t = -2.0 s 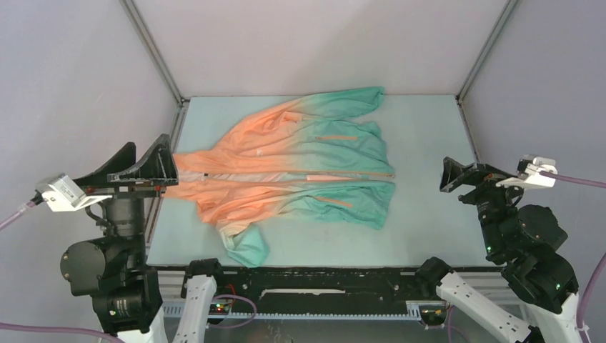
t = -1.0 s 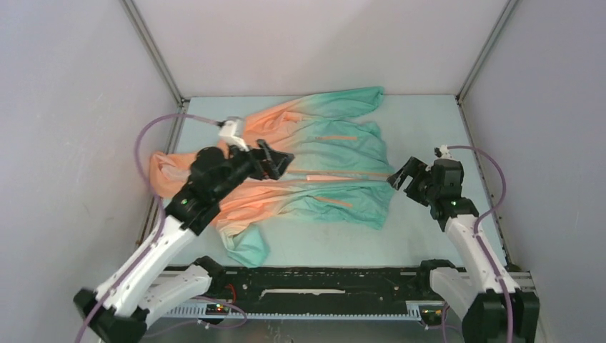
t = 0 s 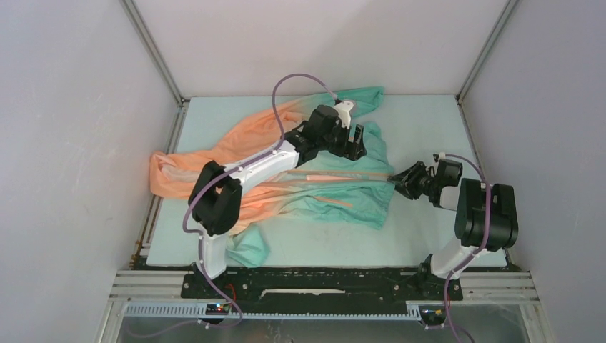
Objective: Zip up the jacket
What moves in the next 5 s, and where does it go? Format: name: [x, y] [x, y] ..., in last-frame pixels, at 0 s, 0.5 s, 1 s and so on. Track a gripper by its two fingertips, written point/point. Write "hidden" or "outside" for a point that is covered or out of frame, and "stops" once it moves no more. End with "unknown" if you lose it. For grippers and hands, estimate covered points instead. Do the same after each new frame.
robot's left gripper: [347, 145]/[365, 153] [363, 161]/[376, 164] [378, 170]/[386, 171] [382, 173]/[384, 173] [382, 175]/[382, 175] [383, 176]/[383, 176] [382, 177]/[382, 177] [376, 181]/[376, 181] stops
robot's right gripper: [389, 179]/[393, 185] [388, 177]/[388, 177] [385, 179]/[385, 179] [387, 177]/[387, 177] [387, 178]/[387, 178] [387, 179]/[389, 180] [391, 177]/[394, 180] [400, 159]/[404, 165] [399, 163]/[405, 166] [391, 173]/[398, 176] [388, 170]/[394, 172]

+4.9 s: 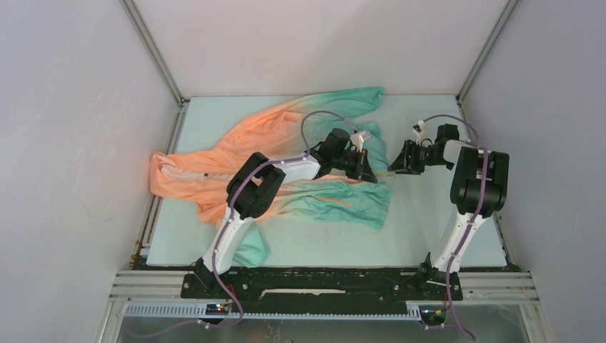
robot's left gripper: [377, 181]/[377, 181] [377, 182]/[377, 182] [377, 182]/[377, 182] [375, 184]/[375, 184] [372, 180]/[372, 180] [373, 174]/[373, 174] [380, 161]/[380, 161] stops
robot's right gripper: [389, 170]/[395, 172] [386, 173]/[391, 175] [388, 175]/[390, 176] [391, 165]/[391, 165] [386, 165]/[386, 165] [388, 153]/[388, 153] stops

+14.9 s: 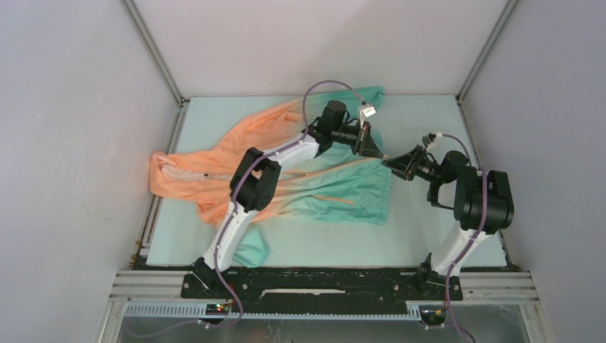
robot's left gripper: [382, 156]/[382, 156] [382, 157]/[382, 157] [373, 158]/[376, 161] [380, 121]/[389, 128] [387, 142]/[395, 149] [381, 143]/[389, 149] [382, 152]/[390, 157] [377, 156]/[385, 162] stops

